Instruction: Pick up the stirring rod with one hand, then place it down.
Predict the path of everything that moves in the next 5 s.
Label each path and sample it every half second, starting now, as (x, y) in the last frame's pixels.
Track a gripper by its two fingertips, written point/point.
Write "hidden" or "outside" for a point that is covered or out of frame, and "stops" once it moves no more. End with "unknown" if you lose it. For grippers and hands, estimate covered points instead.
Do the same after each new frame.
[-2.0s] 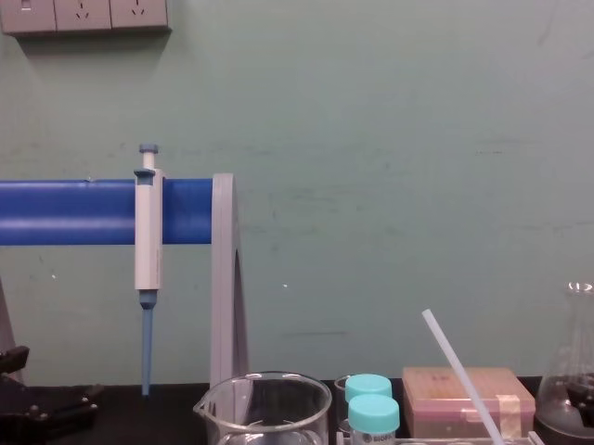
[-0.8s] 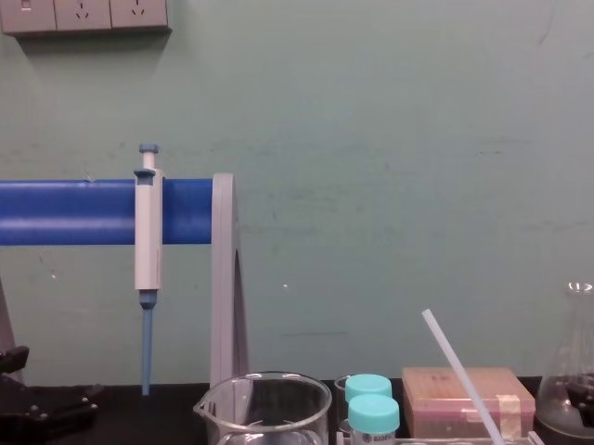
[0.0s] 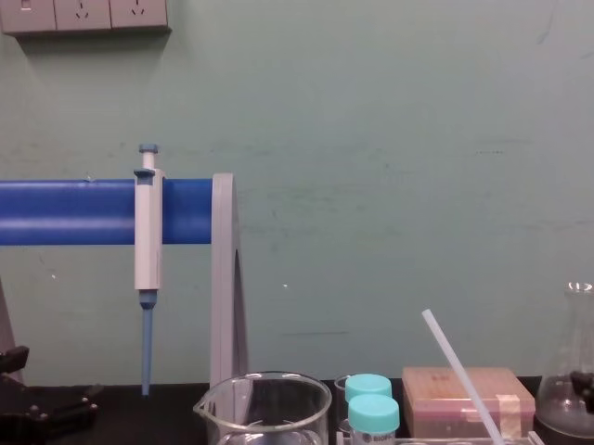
white translucent stirring rod: (494, 436) (494, 436) (494, 436) (494, 436) (494, 436) (494, 436) (494, 436) (493, 436) (488, 411) (501, 339) (514, 267)
right black gripper: (575, 383)/(592, 375) (544, 335)/(591, 320) (484, 368)/(529, 345) (444, 404)/(488, 370) (427, 393)/(470, 362) (429, 391)/(465, 364) (433, 387)/(459, 367) (447, 380)/(456, 373) (445, 355)/(454, 349) (469, 281)/(479, 276) (492, 207)/(504, 203)

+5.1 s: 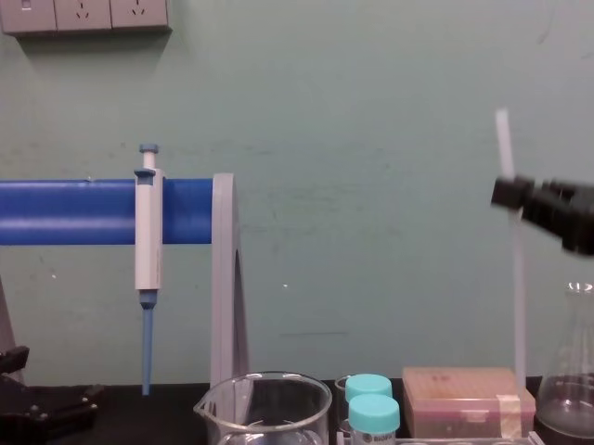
white translucent stirring rod: (516, 253) (521, 213) (523, 207) (523, 209) (522, 210) (520, 211) (518, 212) (516, 214) (515, 216) (516, 219) (519, 222)
right black gripper: (497, 192)/(509, 188) (501, 154)/(512, 150) (502, 148)/(514, 144) (502, 150)/(514, 145) (502, 151)/(514, 146) (500, 152)/(512, 147) (497, 153)/(509, 149) (495, 155)/(507, 151) (495, 158)/(506, 153) (496, 160)/(507, 155) (498, 164)/(510, 159)

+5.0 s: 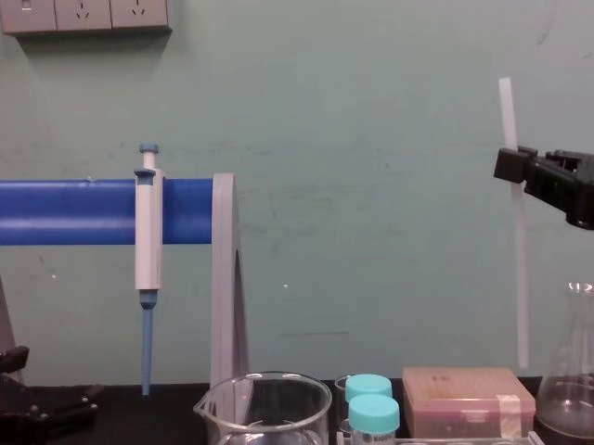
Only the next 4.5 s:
white translucent stirring rod: (519, 222) (524, 287) (517, 341) (516, 372) (514, 402) (508, 424) (494, 433) stops
right black gripper: (498, 164)/(510, 159) (505, 227)/(518, 222) (496, 279)/(508, 274) (493, 310)/(504, 305) (490, 341)/(501, 336) (484, 360)/(499, 351) (474, 361)/(499, 344) (466, 366)/(508, 338) (557, 334)/(592, 320) (563, 392)/(591, 380)

